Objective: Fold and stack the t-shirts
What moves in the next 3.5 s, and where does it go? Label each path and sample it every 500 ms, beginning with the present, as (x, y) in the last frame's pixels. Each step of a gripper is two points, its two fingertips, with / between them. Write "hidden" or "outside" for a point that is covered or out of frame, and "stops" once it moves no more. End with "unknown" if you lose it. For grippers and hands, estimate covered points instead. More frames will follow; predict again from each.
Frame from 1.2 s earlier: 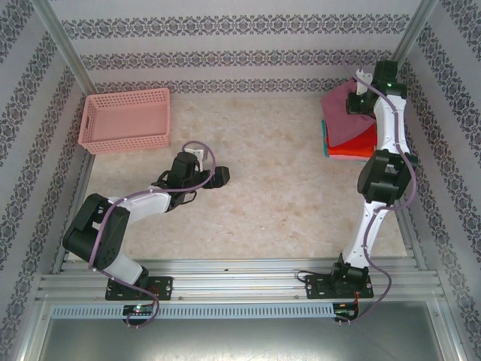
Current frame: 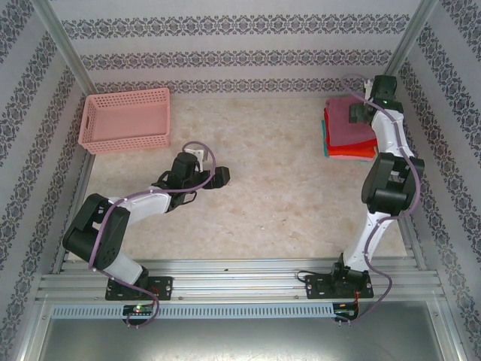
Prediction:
robot's left gripper: (205, 172)/(227, 172) (207, 173)/(228, 172) (207, 173)/(228, 172) (203, 167)/(225, 167) (155, 160)/(182, 160) (138, 173)/(163, 172) stops
robot's right gripper: (357, 115)/(382, 114) (346, 108)/(369, 109) (346, 111)/(371, 115) (341, 110)/(368, 113) (324, 152)/(351, 154) (321, 166)/(346, 169) (311, 163)/(335, 164) (311, 162)/(336, 163)

